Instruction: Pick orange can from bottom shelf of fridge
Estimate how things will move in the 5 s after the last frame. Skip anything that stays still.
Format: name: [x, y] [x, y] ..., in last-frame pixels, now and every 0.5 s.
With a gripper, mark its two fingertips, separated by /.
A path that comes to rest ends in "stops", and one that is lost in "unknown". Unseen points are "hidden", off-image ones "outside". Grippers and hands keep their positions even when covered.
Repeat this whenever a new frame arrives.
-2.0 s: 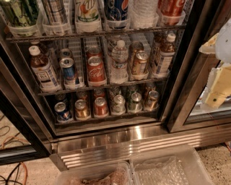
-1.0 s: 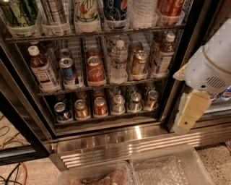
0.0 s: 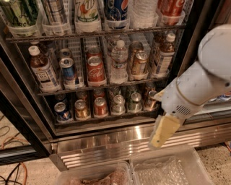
robot gripper: [153, 147]/[154, 97] [143, 150]/[149, 102] [134, 153]/[144, 107] [123, 152]/[138, 110] [108, 147]/[129, 109] [94, 143]/[116, 110] [80, 143]/[106, 110] [79, 144]/[104, 111] [73, 146]/[97, 115] [64, 152]/[91, 120] [55, 159]/[84, 126]

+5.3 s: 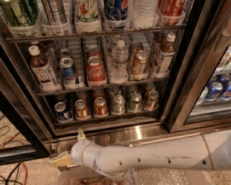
robot gripper: [49, 163]/[80, 129] [51, 158]/[83, 126] [50, 155]/[83, 126] [53, 149]/[87, 123] [57, 144]/[92, 121] [59, 141]/[92, 119] [58, 139]/[92, 118] [56, 136]/[91, 117] [55, 132]/[91, 113] [58, 128]/[88, 114] [62, 125]/[89, 114]

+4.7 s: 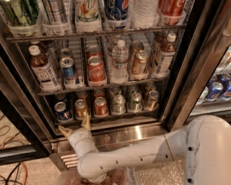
orange can: [82, 109] [82, 109] [82, 109] [82, 109] [82, 109] [82, 109] [82, 109] [82, 109] [80, 108] [79, 107] [75, 107]
robot gripper: [59, 126]/[87, 114] [63, 125]/[90, 113] [67, 122]/[92, 112] [69, 118]/[92, 111] [70, 115]/[91, 108] [72, 113]/[90, 107] [74, 112]/[90, 107] [74, 112]/[89, 106] [73, 111]/[88, 105] [70, 110]/[87, 104] [66, 110]/[83, 102]

